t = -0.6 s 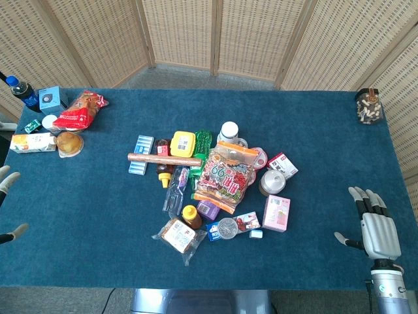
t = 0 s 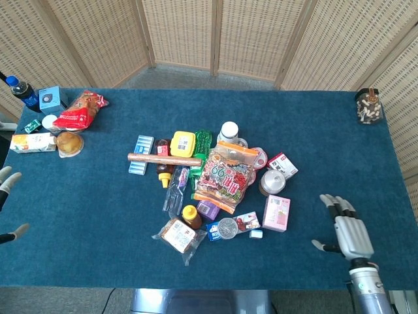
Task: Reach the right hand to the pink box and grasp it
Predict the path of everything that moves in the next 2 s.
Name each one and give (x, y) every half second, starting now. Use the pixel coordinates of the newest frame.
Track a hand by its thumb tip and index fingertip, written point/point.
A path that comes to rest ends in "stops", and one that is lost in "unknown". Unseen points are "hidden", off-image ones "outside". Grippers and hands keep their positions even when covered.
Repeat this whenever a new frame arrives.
pink box: (276, 213) (276, 213) (275, 213) (279, 211) (288, 201)
right robot hand: (312, 241)/(321, 195) (285, 236)/(289, 191) (272, 231)/(275, 190) (272, 225)/(277, 190) (281, 217)/(288, 180)

